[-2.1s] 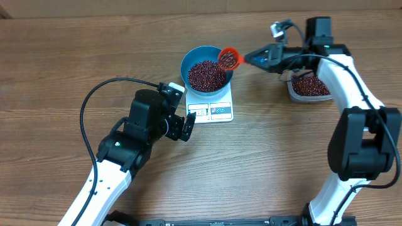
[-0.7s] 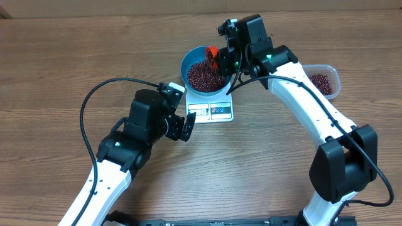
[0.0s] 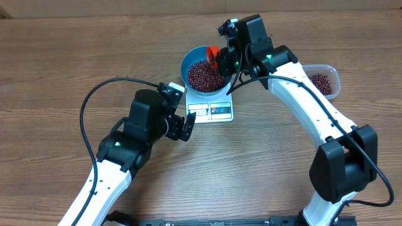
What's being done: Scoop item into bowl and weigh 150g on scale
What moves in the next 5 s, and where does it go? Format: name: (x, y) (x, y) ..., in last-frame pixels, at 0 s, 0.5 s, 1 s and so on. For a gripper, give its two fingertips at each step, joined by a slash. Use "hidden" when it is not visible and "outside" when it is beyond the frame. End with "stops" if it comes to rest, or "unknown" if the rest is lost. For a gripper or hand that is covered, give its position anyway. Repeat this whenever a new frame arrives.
red scoop with blue handle: (220, 58) (219, 59) (240, 56) (285, 49) (307, 64) (317, 82) (316, 76) (300, 60) (269, 60) (238, 60) (220, 60)
robot's right gripper: (219, 59)/(219, 59) (219, 60)/(219, 60) (225, 57)/(225, 57) (281, 44)/(281, 44) (332, 72)/(332, 72) (313, 82)/(313, 82) (320, 78)/(320, 78) (286, 43)/(286, 43) (229, 46)/(229, 46) (221, 57)/(221, 57) (223, 60)/(223, 60)

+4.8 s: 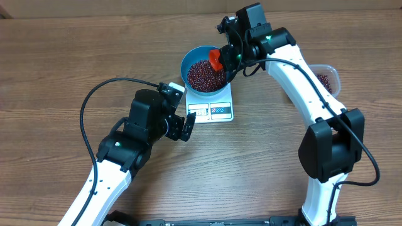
red scoop with blue handle: (221, 60) (218, 61) (215, 63) (215, 65) (216, 66) (219, 65) (230, 55) (229, 56) (224, 58) (223, 57) (221, 59)
robot's right gripper: (222, 60)/(222, 60) (222, 61)/(222, 61) (216, 64)/(216, 64) (211, 68)/(211, 68) (207, 71)/(207, 71) (226, 64)/(226, 64) (236, 54)/(236, 54) (237, 53)/(237, 53) (224, 60)/(224, 60) (225, 59)/(225, 59) (221, 61)/(221, 61)

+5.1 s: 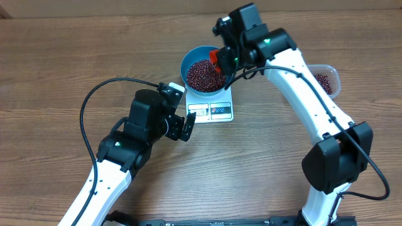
red scoop with blue handle: (220, 59) (235, 55) (245, 52) (251, 54) (283, 60) (329, 71) (319, 67) (284, 54) (238, 51) (215, 60) (215, 62)
robot's right gripper: (222, 61)/(222, 61) (240, 55)/(240, 55) (253, 51)/(253, 51) (242, 54)/(242, 54) (301, 57)/(301, 57) (325, 72)/(325, 72) (327, 69)/(327, 69) (278, 47)/(278, 47) (234, 50)/(234, 50) (216, 61)/(216, 61) (216, 63)/(216, 63)

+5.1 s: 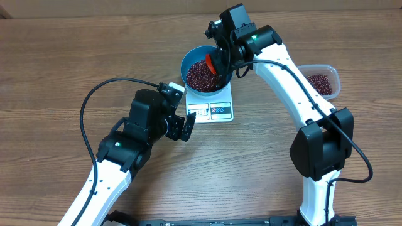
robot's right gripper: (217, 63)/(217, 63) (217, 66)/(217, 66) (212, 67)/(212, 67) (220, 65)/(220, 65) (218, 64)/(218, 64) (217, 59)/(217, 59) (216, 61)/(216, 61) (213, 67)/(213, 67) (211, 69)/(211, 69) (220, 60)/(220, 60) (222, 57)/(222, 57)

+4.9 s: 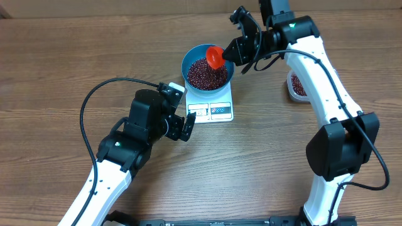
red scoop with blue handle: (221, 56) (217, 60) (214, 63) (215, 64) (217, 66) (218, 66) (219, 61) (228, 59) (277, 54) (302, 63) (320, 73)
robot's right gripper: (224, 56)/(224, 56) (219, 60)/(219, 60) (214, 64)/(214, 64) (212, 71)/(212, 71) (208, 76)/(208, 76) (223, 65)/(223, 65) (223, 59)/(223, 59) (223, 60)/(223, 60) (284, 53)/(284, 53) (329, 65)/(329, 65) (321, 69)/(321, 69)

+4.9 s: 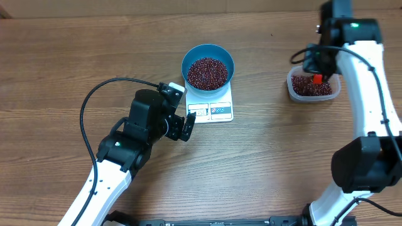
red scoop with blue handle: (318, 73) (326, 71) (330, 70) (326, 81) (322, 93) (320, 91) stops
robot's right gripper: (318, 69)/(318, 69) (325, 66)/(325, 66) (331, 69)/(331, 69) (322, 78)/(323, 79) (313, 81)/(332, 101) (318, 82)/(340, 102) (342, 94)/(375, 113) (342, 132)/(385, 146) (322, 100)/(366, 96) (290, 118)/(328, 108) (280, 131)/(315, 122)

